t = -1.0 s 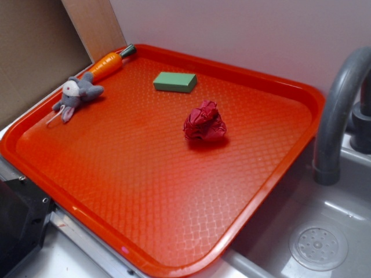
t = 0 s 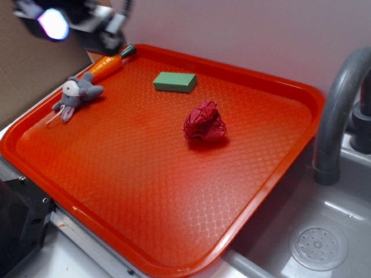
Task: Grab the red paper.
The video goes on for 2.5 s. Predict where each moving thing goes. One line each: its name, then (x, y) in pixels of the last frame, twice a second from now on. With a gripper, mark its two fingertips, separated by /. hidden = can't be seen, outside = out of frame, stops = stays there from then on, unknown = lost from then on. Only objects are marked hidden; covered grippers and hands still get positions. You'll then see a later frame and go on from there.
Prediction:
crumpled red paper: (205, 122) (205, 122) (205, 122) (204, 122) (199, 123) (177, 73)
robot's right gripper: (65, 39)/(105, 50) (147, 71)/(190, 86) (174, 100)/(212, 116) (204, 131)/(232, 143) (198, 132)/(220, 142) (161, 60)/(188, 73)

